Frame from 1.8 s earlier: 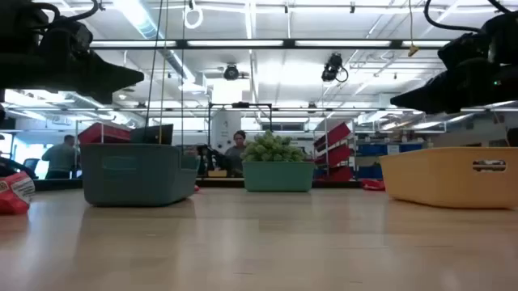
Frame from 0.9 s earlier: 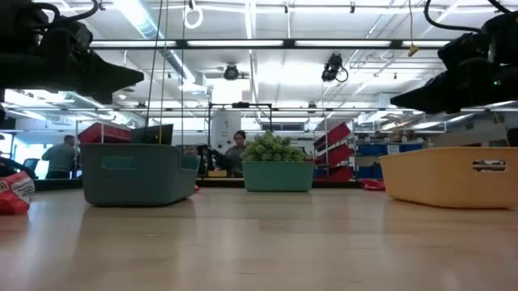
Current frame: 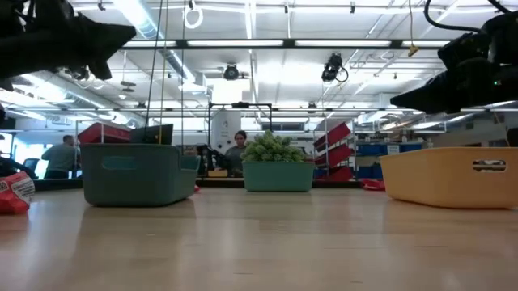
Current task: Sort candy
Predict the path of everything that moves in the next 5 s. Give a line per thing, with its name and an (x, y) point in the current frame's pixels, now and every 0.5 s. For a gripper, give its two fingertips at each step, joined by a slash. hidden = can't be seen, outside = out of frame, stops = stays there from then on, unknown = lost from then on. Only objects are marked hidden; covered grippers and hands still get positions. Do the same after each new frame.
red and white candy box: (185, 187) (185, 187) (185, 187) (185, 187) (185, 187) (185, 187) (188, 185) (196, 183) (203, 179) (235, 145) (264, 132)
robot's left gripper: (137, 33)/(137, 32) (142, 51)/(142, 51) (150, 84)/(150, 83) (160, 96)/(161, 92) (170, 128)/(176, 122) (183, 150)/(178, 147) (184, 175)/(174, 175) (188, 184)/(178, 186) (190, 183)/(189, 183) (232, 130)/(232, 130) (254, 143)/(254, 143)

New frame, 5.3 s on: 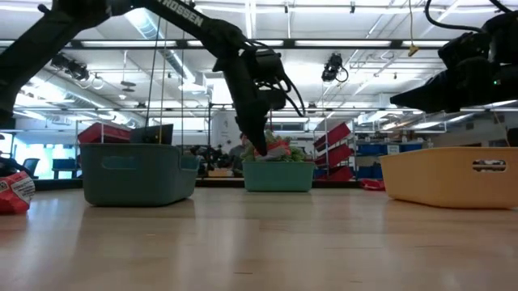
robot's left gripper: (264, 154)/(264, 154) (255, 154)/(255, 154) (243, 125)/(243, 125) (234, 109)/(234, 109) (254, 88)/(254, 88) (251, 95)/(251, 94) (191, 132)/(192, 131) (132, 143)/(136, 144) (107, 181)/(114, 183) (116, 186)/(121, 188) (182, 124)/(182, 124)

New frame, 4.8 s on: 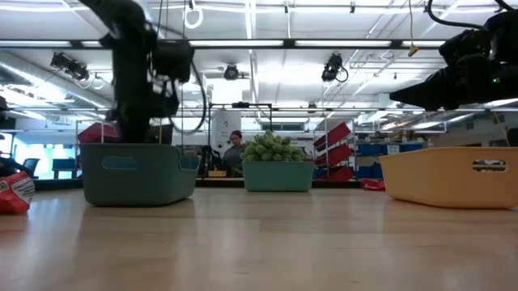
red candy packet: hidden (229, 108) (260, 137) hidden hidden hidden hidden hidden hidden hidden hidden
red candy packet: hidden hidden hidden hidden hidden hidden hidden hidden (385, 149) (335, 140) hidden
robot's left gripper: (136, 157)/(137, 157) (228, 118)/(228, 118) (267, 148)/(267, 148) (262, 157)/(262, 158) (276, 143)/(276, 142) (279, 108)/(279, 108) (248, 82)/(248, 82) (243, 89)/(243, 89) (247, 71)/(247, 71) (238, 63)/(238, 63) (229, 71)/(229, 71)
robot's right gripper: (391, 97)/(391, 97) (391, 97)/(391, 97) (391, 95)/(391, 95) (390, 75)/(390, 75) (389, 68)/(389, 68) (396, 128)/(400, 131) (402, 160)/(413, 160) (411, 183)/(423, 180) (406, 173)/(407, 172) (326, 132)/(327, 133) (284, 158)/(285, 158)

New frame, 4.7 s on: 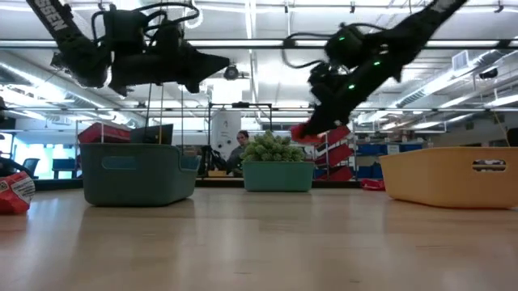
red candy packet: hidden hidden hidden hidden hidden hidden (380, 172) (323, 162) (288, 155) hidden hidden
robot's left gripper: (229, 63)/(229, 63) (229, 71)/(229, 71) (229, 76)/(229, 76) stops
robot's right gripper: (299, 138)/(300, 138) (282, 164)/(283, 164) (284, 160)/(288, 160) (341, 140)/(343, 140) (402, 183)/(405, 178) (407, 190)/(411, 188) (384, 165)/(384, 165) (300, 139)/(300, 139) (295, 167)/(296, 167) (311, 130)/(311, 132) (392, 109)/(392, 110)

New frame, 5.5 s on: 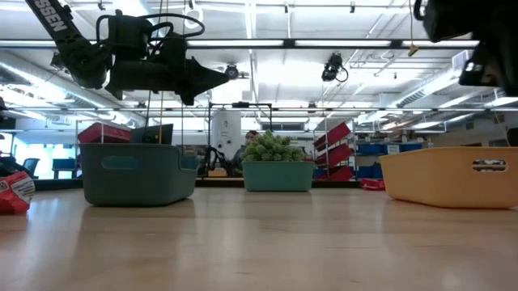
red candy packet: hidden hidden hidden hidden hidden (261, 135) (261, 156) hidden hidden hidden hidden
robot's right gripper: outside outside outside outside (358, 93)/(358, 93) (265, 124)/(265, 124) (262, 157)/(263, 157) (270, 150)/(273, 150) (352, 123)/(352, 123) (466, 102)/(464, 106) outside

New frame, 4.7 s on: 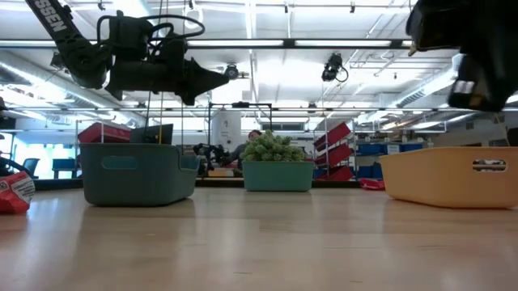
red and white candy packet: hidden hidden hidden hidden hidden hidden (420, 116) (312, 119) (282, 152) (287, 163) hidden
orange plastic bin: (455, 178) (455, 178) (455, 178) (455, 178) (455, 178) (447, 177) (435, 176) stops
robot's left gripper: (229, 80)/(229, 80) (229, 85)/(229, 85) (228, 92)/(228, 92) (228, 94)/(228, 94) (228, 96)/(228, 96) (228, 97)/(228, 97) (228, 94)/(228, 94) (228, 94)/(228, 94) (228, 95)/(228, 95) stops
robot's right gripper: outside/(509, 96) outside outside outside outside outside (414, 90)/(414, 90) (282, 115)/(282, 115) (279, 156)/(279, 156) (289, 172)/(289, 172) (287, 138)/(288, 134)

